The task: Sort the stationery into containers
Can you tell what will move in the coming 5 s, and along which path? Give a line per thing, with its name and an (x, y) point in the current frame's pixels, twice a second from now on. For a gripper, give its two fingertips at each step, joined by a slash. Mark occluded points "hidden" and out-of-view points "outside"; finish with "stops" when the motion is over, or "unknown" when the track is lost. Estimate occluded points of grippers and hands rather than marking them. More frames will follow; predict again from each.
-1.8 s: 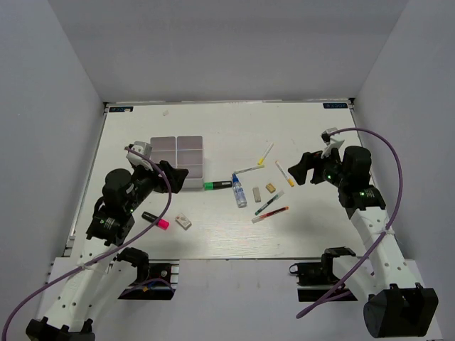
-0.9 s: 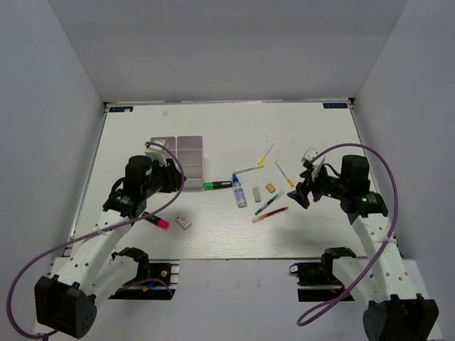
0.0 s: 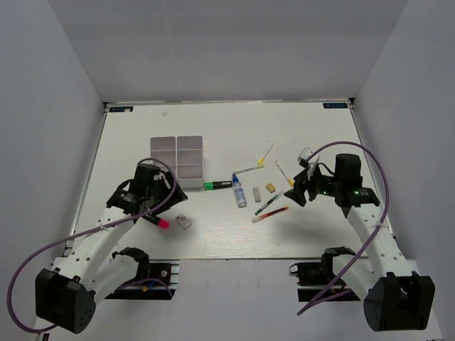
white boxed eraser: (183, 222) (183, 222) (183, 222) (186, 221) (198, 193) hidden hidden hidden hidden hidden hidden
robot's left gripper: (170, 207)/(187, 198) (172, 217)/(188, 208) (173, 223)/(188, 215) (181, 219)/(187, 216) (195, 189)/(202, 187) (187, 153)/(194, 150) (166, 143)/(172, 138) (160, 141)/(163, 134) (159, 144)/(163, 138) (156, 148)/(163, 134) (163, 134)/(181, 119)
robot's right gripper: (284, 193)/(293, 178) (284, 192)/(291, 181) (284, 193)/(291, 182) (284, 194)/(292, 183) (284, 194)/(290, 184) (284, 194)/(289, 185) (283, 192)/(289, 184) (283, 193)/(289, 184) (283, 193)/(289, 184) (281, 197)/(290, 181) (282, 197)/(287, 186)

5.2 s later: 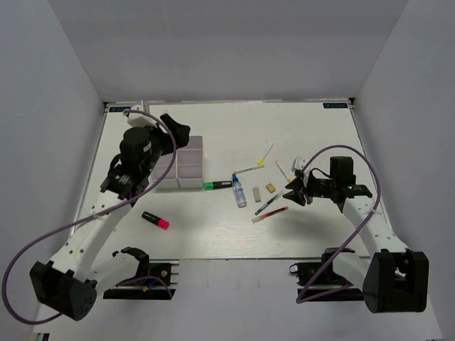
robot's left gripper: (168, 134)/(187, 127) (160, 168)/(183, 167) (157, 170)/(179, 170) (157, 171)/(179, 171) (157, 171)/(180, 171) (158, 172)/(180, 172) (159, 172)/(181, 173) (157, 172)/(180, 173) (157, 171)/(180, 173) (158, 172)/(180, 173) (179, 169)/(185, 169)
robot's right gripper: (282, 195)/(285, 187) (267, 180)/(275, 171) (265, 182)/(273, 175) (265, 188)/(272, 181) (268, 193)/(270, 191) (254, 177)/(255, 175) (228, 145)/(229, 142) (203, 143)/(203, 141) (191, 141)/(191, 138) (189, 150)/(188, 138) (202, 127)/(202, 127)

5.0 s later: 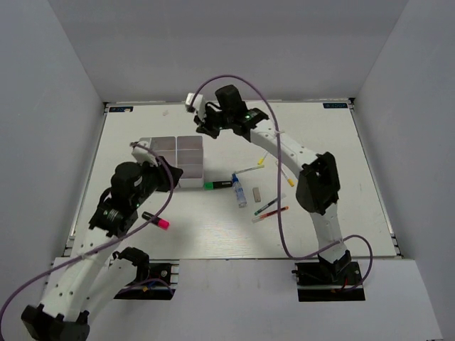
robot's left gripper: (176, 170)/(183, 170) (225, 177)/(241, 179) (246, 191)/(263, 192) (249, 189)/(263, 189) (255, 191)/(259, 192) (239, 162)/(244, 162) (199, 136)/(203, 133) (188, 135)/(191, 132) (181, 134)/(184, 131) (179, 138)/(187, 130) (182, 140)/(192, 130)
robot's right gripper: (198, 130)/(198, 130) (271, 146)/(282, 140) (288, 153)/(301, 149) (292, 154)/(304, 150) (294, 156)/(305, 152) (296, 156)/(307, 152) (292, 161)/(302, 156) (292, 161)/(301, 156) stops

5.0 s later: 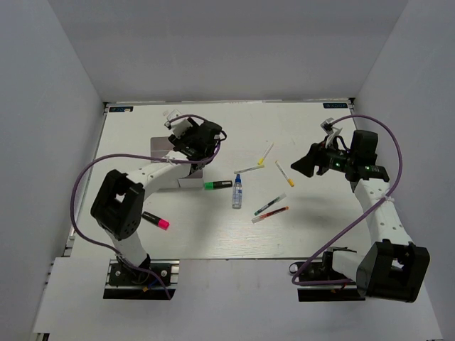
robot's left gripper: (182, 140)/(192, 129) (177, 136)/(200, 128) (184, 156)/(207, 159) (182, 165)/(200, 169) (180, 169)/(200, 174) (176, 172)/(198, 177) (181, 176)/(203, 181) stops
robot's right gripper: (291, 165)/(301, 159) (290, 168)/(302, 160) (291, 166)/(306, 158) (287, 168)/(299, 160) (287, 165)/(297, 158) (287, 166)/(301, 158) (287, 170)/(302, 162) (277, 164)/(290, 157) (276, 169)/(286, 163) (279, 172)/(284, 168) (277, 168)/(278, 168)

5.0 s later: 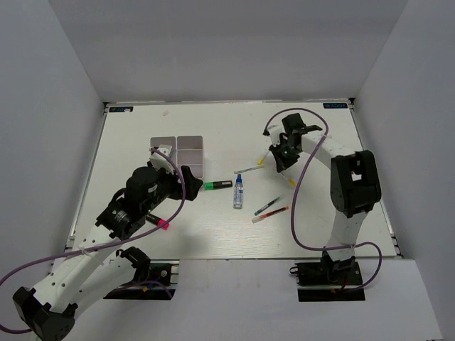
white marker with orange cap: (284, 174) (228, 129) (186, 140) (167, 144) (161, 147) (161, 150) hidden hidden (161, 165) stops
robot's left gripper: (179, 176)/(201, 181) (167, 171)/(190, 176) (155, 168)/(177, 174) (154, 167)/(177, 174) (154, 167)/(177, 173) (154, 167)/(178, 173) (186, 157)/(194, 160) (243, 156)/(257, 166) (249, 157)/(260, 171) (248, 165)/(252, 171) (252, 166)/(253, 167)
robot's right gripper: (279, 170)/(279, 170) (221, 126)/(222, 125) (181, 138)/(181, 137) (160, 141)/(160, 140) (156, 145)/(155, 144) (156, 149)/(154, 141) (184, 125)/(184, 125) (272, 123)/(284, 117) (288, 145)/(299, 142) (290, 150)/(299, 146) (290, 154)/(299, 150)

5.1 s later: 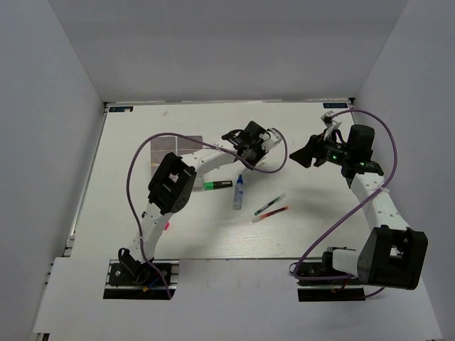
white marker with pale cap: (252, 166) (228, 138) hidden hidden hidden hidden hidden hidden hidden hidden hidden
robot's left gripper: (254, 164)/(254, 165) (223, 138)/(225, 138) (167, 141)/(168, 141) (158, 147)/(159, 147) (157, 148)/(162, 145) (155, 141)/(173, 130) (156, 162)/(180, 157) (159, 173)/(183, 173) stops
robot's right gripper: (290, 155)/(299, 150) (293, 154)/(294, 154) (290, 155)/(290, 155) (289, 159)/(289, 159) (287, 164)/(290, 160) (287, 156)/(292, 147) (269, 154)/(267, 142) (261, 145)/(258, 136) (264, 153)/(260, 145) (261, 153)/(257, 146) (264, 160)/(261, 155)

